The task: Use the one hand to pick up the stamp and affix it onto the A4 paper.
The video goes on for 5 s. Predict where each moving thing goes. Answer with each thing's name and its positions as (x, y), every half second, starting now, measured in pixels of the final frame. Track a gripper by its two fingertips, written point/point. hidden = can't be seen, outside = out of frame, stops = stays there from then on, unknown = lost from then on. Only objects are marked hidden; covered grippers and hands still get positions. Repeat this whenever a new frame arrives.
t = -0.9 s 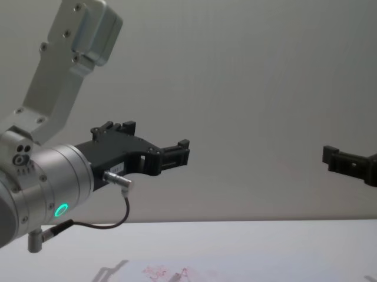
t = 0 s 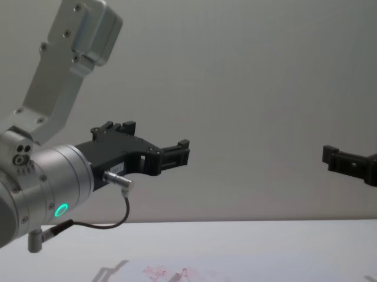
wooden stamp: hidden hidden hidden hidden hidden hidden hidden hidden hidden (352, 264) (317, 277)
right gripper: (326, 155)/(376, 138) (360, 166)/(376, 151) outside outside outside outside outside outside outside (357, 265)/(372, 258) outside

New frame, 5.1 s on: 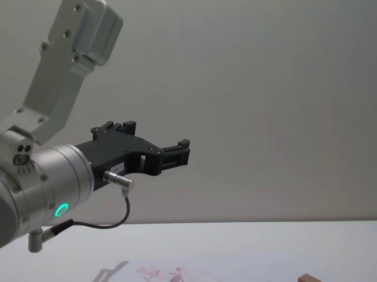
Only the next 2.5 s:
wooden stamp: (310, 280) (313, 256) (324, 221) hidden hidden hidden

